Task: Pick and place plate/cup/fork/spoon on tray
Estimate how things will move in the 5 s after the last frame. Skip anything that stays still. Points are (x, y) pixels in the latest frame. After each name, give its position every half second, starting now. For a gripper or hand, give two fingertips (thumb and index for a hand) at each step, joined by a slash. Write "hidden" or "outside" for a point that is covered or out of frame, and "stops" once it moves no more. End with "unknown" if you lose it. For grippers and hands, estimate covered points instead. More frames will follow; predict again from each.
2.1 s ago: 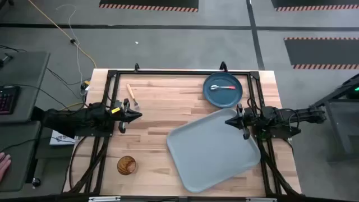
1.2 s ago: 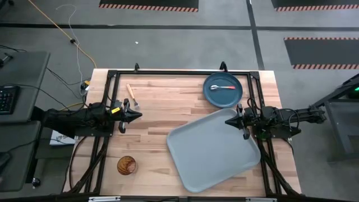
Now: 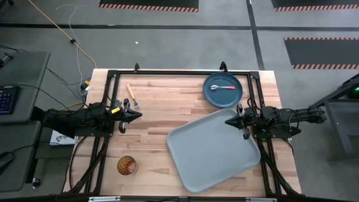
robot's left gripper: (142, 115)/(142, 115) (142, 115)/(142, 115) (142, 115)/(142, 115) (142, 115)/(142, 115) (140, 113)/(140, 113) (131, 90)/(131, 90) (131, 84)/(136, 85) (126, 98)/(132, 96) (131, 99)/(137, 97) (131, 100)/(133, 99) (131, 97)/(132, 97)

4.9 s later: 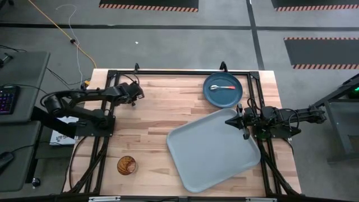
fork with peach handle: (133, 97) (134, 97) (135, 97) (153, 98) (165, 103) (167, 112) stops
small red can: hidden hidden (347, 72) (342, 70) (340, 70) (341, 73) (341, 75) (342, 75) (340, 74) (340, 71) (339, 70)
robot's left gripper: (131, 97)/(133, 97) (132, 95)/(133, 95) (140, 92)/(140, 92) (154, 92)/(155, 92) (163, 109)/(164, 110) (163, 113)/(164, 114) (164, 113)/(165, 114) (165, 110)/(165, 111) (163, 109)/(163, 110) stops
robot's right gripper: (225, 122)/(225, 122) (225, 122)/(225, 122) (225, 122)/(225, 122) (225, 122)/(225, 122) (225, 122)/(225, 122) (232, 100)/(232, 100) (231, 94)/(231, 94) (195, 111)/(197, 112) (177, 111)/(180, 110) stops

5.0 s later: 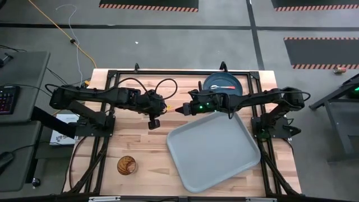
fork with peach handle: (169, 111) (169, 111) (176, 112) (212, 119) (231, 122) (234, 125) (234, 128) (233, 130) (231, 136) (228, 141) (228, 141)
hand on the right: outside outside outside outside outside outside outside outside outside (338, 69)/(341, 74) (335, 42)/(337, 45)
robot's left gripper: (163, 112)/(163, 113) (163, 111)/(163, 113) (161, 100)/(162, 108) (156, 78)/(160, 85) (158, 77)/(162, 83) (158, 77)/(163, 83) stops
robot's right gripper: (176, 110)/(178, 110) (176, 110)/(177, 110) (181, 111)/(182, 111) (220, 121)/(221, 121) (240, 123)/(241, 123) (239, 126)/(241, 126) (239, 127)/(240, 127) (240, 133)/(243, 133) (236, 143)/(239, 143) (231, 151)/(234, 151) (231, 152)/(233, 152)

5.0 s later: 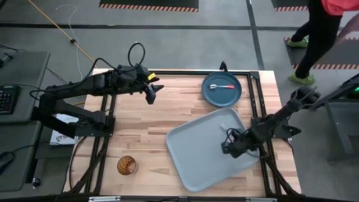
robot's right gripper: (231, 152)/(233, 152) (231, 152)/(233, 152) (233, 151)/(236, 152) (233, 151)/(239, 152) (225, 145)/(227, 145) (231, 145)/(232, 145) (225, 139)/(225, 139) (224, 133)/(224, 133) (227, 133)/(227, 133) (226, 141)/(226, 141) (230, 141)/(230, 141)

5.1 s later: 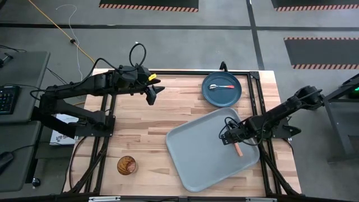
spoon with red handle: (222, 86) (222, 86) (222, 86) (222, 86) (222, 86) (222, 85) (216, 81) (200, 80) (186, 82) (176, 82) (175, 80)
robot's left gripper: (161, 81)/(164, 87) (161, 81)/(164, 87) (161, 82)/(165, 88) (161, 81)/(165, 86) (161, 81)/(165, 86) (160, 80)/(165, 85) (158, 78)/(162, 84) (170, 84)/(172, 90) (177, 94)/(177, 98) (177, 101)/(177, 104) (176, 99)/(176, 99)
robot's right gripper: (232, 140)/(232, 140) (230, 139)/(230, 139) (217, 107)/(218, 107) (218, 87)/(223, 83) (220, 89)/(223, 84) (221, 89)/(222, 87) (219, 79)/(219, 79) (200, 82)/(200, 82) (184, 84)/(184, 84) (175, 85)/(175, 85) (176, 86)/(176, 86)

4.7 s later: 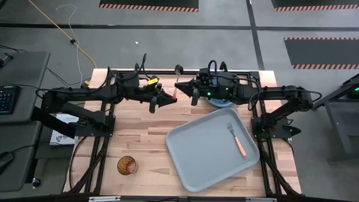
spoon with red handle: (177, 82) (173, 78) (173, 91) (180, 99) (176, 88) (177, 88) (180, 91) (190, 85) (216, 101) (227, 132) (233, 148)
robot's left gripper: (177, 100)/(177, 100) (170, 93)/(170, 93) (165, 103)/(165, 103) (179, 114)/(179, 114) (171, 100)/(171, 100) (179, 105)/(179, 105) (179, 104)/(179, 105) (177, 88)/(178, 91) (172, 76)/(174, 79) stops
robot's right gripper: (176, 84)/(176, 84) (183, 86)/(183, 85) (190, 87)/(194, 83) (184, 87)/(188, 82) (188, 81)/(191, 77) (183, 79)/(186, 74) (185, 76)/(185, 76) (204, 82)/(204, 82) (216, 100)/(216, 100) (242, 141)/(242, 141) (232, 137)/(232, 137)

